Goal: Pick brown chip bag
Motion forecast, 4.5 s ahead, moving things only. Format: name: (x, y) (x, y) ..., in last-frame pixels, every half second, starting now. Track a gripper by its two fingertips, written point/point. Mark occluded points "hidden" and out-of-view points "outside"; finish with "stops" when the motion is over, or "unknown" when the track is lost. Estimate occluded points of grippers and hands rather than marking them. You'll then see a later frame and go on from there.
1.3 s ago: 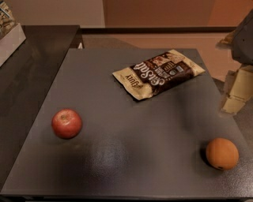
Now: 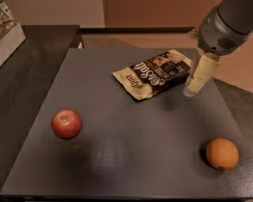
brown chip bag: (157, 74) (157, 74) (157, 74) (157, 74) (157, 74) (158, 73) (159, 73) (160, 68) (161, 61) (160, 47)
robot gripper: (189, 94)/(190, 36) (177, 89)/(177, 37) (169, 85)/(167, 40) (170, 85)/(165, 44) (170, 84)/(163, 48) (171, 83)/(163, 52) (170, 81)/(164, 60) (169, 71)/(166, 60) (169, 59)/(166, 53) (170, 44)/(168, 39)

